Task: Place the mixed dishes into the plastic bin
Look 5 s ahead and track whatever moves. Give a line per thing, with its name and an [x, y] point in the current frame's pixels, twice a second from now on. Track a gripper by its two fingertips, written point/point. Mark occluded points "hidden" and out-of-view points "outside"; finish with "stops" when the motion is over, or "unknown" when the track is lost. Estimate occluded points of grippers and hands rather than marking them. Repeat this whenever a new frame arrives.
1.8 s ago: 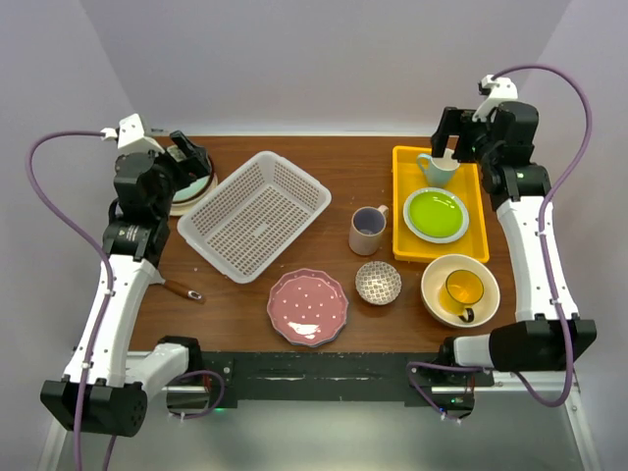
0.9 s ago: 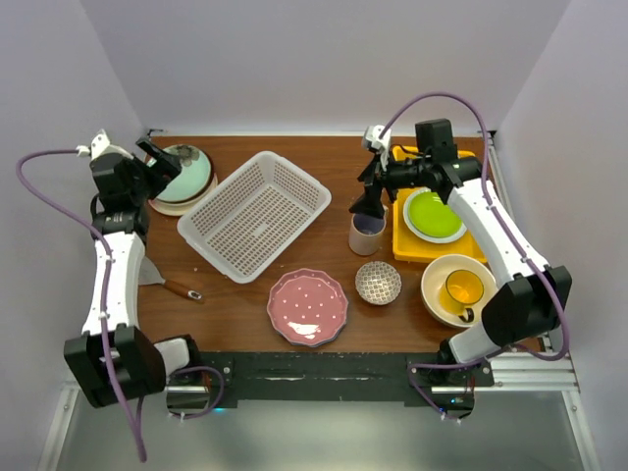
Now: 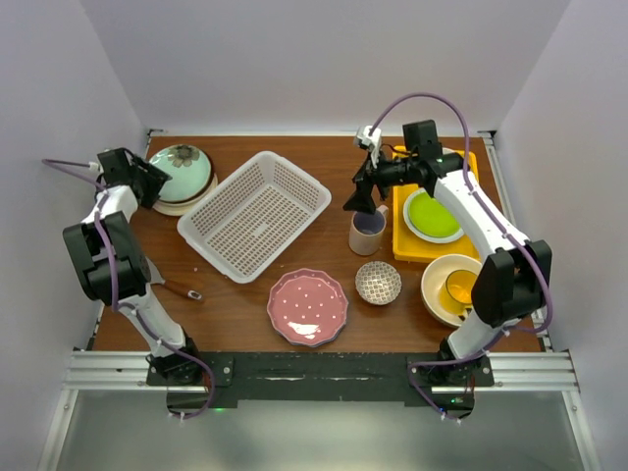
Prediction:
mint green plate with flower: [180, 174] [180, 174] [180, 171] [183, 168] [190, 164] [192, 163] [191, 164] [188, 156] [197, 144] [232, 159] [250, 182]
robot's left gripper: [158, 195]/[169, 177] [158, 202]/[168, 185] [158, 198]/[167, 184] [162, 194]/[170, 181] [171, 186]/[176, 176] [175, 182]/[175, 182] [171, 190]/[171, 190] [165, 175]/[165, 174] [163, 163]/[163, 162] [207, 178]/[207, 178] [219, 198]/[219, 198]
robot's right gripper: [344, 207]/[352, 181] [341, 197]/[350, 172] [341, 197]/[351, 171] [341, 196]/[351, 171] [341, 197]/[351, 171] [341, 197]/[352, 172] [341, 197]/[352, 171] [342, 196]/[352, 169] [341, 196]/[351, 169] [345, 197]/[354, 168] [348, 204]/[359, 175]

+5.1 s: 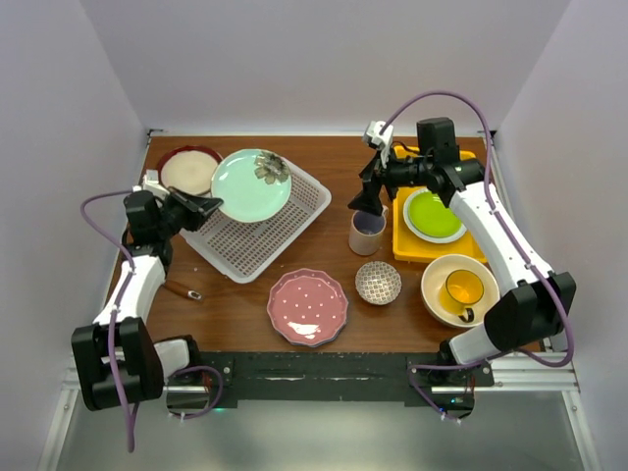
mint green plate with flower: [251, 185] [259, 192] [263, 195] [266, 198] [267, 200] [268, 203] [270, 206] [270, 207] [268, 213] [269, 212] [269, 218]
robot's left gripper: [220, 200]/[220, 200] [229, 207]/[229, 207] [232, 209]/[232, 208] [236, 212]/[236, 212] [236, 212]/[236, 212] [237, 217]/[237, 217] [238, 218]/[239, 218] [240, 220]/[240, 219] [239, 222]/[239, 222] [239, 219]/[249, 207] [229, 214]/[245, 200]
robot's right gripper: [349, 205]/[359, 176] [351, 211]/[362, 183] [351, 212]/[363, 184] [351, 213]/[363, 185] stops

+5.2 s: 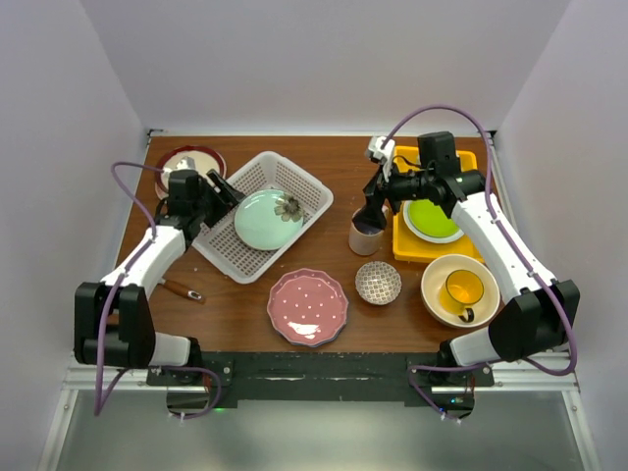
robot's left gripper: [227, 210]/[243, 196] [205, 201]/[227, 185] [162, 193]/[195, 177] [176, 232]/[210, 222] [192, 247]/[223, 241] [203, 257]/[231, 252] [208, 265]/[234, 260] [205, 266]/[232, 260] [206, 266]/[232, 260] [204, 270]/[231, 265] [204, 276]/[230, 267]
robot's right gripper: [353, 219]/[363, 191] [357, 237]/[358, 203] [362, 280]/[343, 245] [361, 309]/[336, 277] [353, 316]/[329, 284] [341, 346]/[321, 323] [335, 336]/[322, 314] [338, 329]/[326, 302] [330, 345]/[320, 323] [325, 346]/[316, 323] [322, 349]/[315, 330]

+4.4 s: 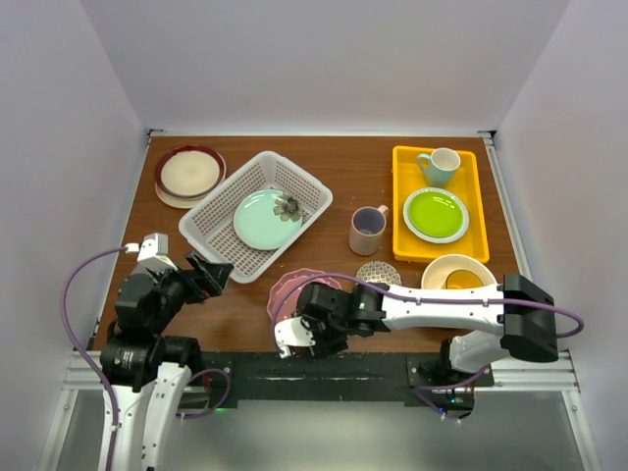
pink polka-dot plate: [307, 307] [306, 306] [306, 306] [305, 305] [306, 304] [305, 303] [304, 304] [301, 303] [298, 298] [299, 290] [298, 279]
robot's left gripper: [205, 270]/[231, 264] [204, 274]/[230, 267] [205, 280]/[230, 270] [215, 284]/[237, 273] [227, 283]/[245, 272] [237, 292]/[253, 276] [242, 299]/[257, 280] [247, 303]/[261, 283] [253, 310]/[269, 289] [272, 311]/[286, 292] [289, 291]/[292, 286]
robot's right gripper: [325, 345]/[316, 323] [322, 349]/[315, 329] [320, 342]/[318, 335] [320, 339]/[320, 338] [321, 331]/[321, 330] [321, 330]/[321, 329] [321, 329]/[320, 329] [317, 325]/[316, 325] [314, 319]/[313, 319] [308, 312]/[308, 311] [312, 311]/[312, 310]

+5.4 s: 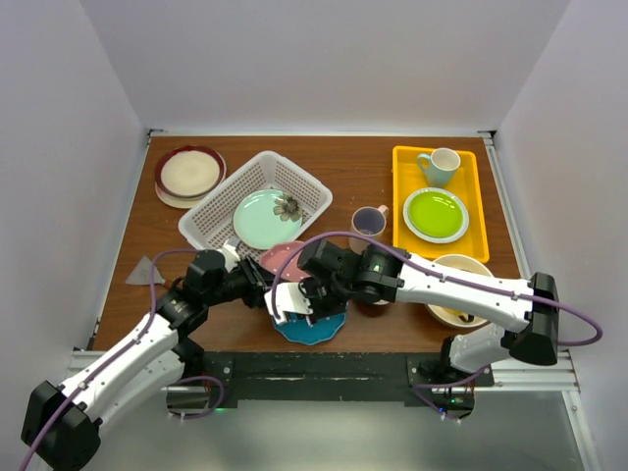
pink polka-dot plate: [296, 275] [292, 269] [293, 241] [280, 227] [272, 214] [261, 205] [259, 200] [260, 198] [266, 204] [269, 209] [272, 210]
robot's left gripper: [289, 290]/[292, 284] [285, 284]/[288, 279] [285, 254]/[288, 250] [269, 238]/[273, 234] [261, 222]/[265, 219] [249, 215]/[254, 212] [240, 206]/[244, 202] [252, 207]/[255, 203] [261, 216]/[264, 212] [262, 219]/[265, 215] [262, 224]/[270, 216]
robot's right gripper: [313, 309]/[313, 308] [323, 310]/[312, 275] [346, 279]/[346, 237] [354, 264]/[364, 223] [355, 257]/[371, 219] [357, 252]/[375, 216] stops

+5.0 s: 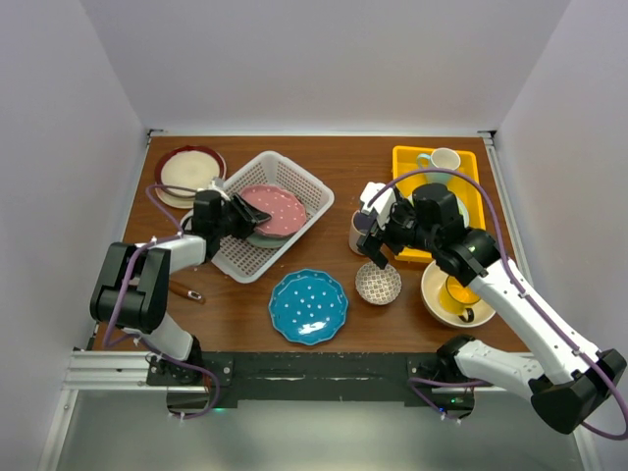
robot's left gripper: [262, 223]/[269, 216] [254, 232]/[268, 221] [247, 231]/[264, 220] [240, 232]/[260, 221] [237, 231]/[258, 220] [235, 229]/[256, 218] [232, 221]/[254, 211] [223, 206]/[246, 197] [208, 202]/[236, 197] [199, 211]/[231, 210] [203, 218]/[234, 219]
robot's right gripper: [360, 248]/[378, 214] [359, 248]/[378, 214] [359, 249]/[377, 214] [359, 248]/[377, 214] [359, 249]/[376, 215] [358, 250]/[375, 215] [357, 255]/[371, 220] [355, 268]/[364, 231] [355, 276]/[357, 238] [355, 285]/[352, 245] [356, 292]/[349, 252]

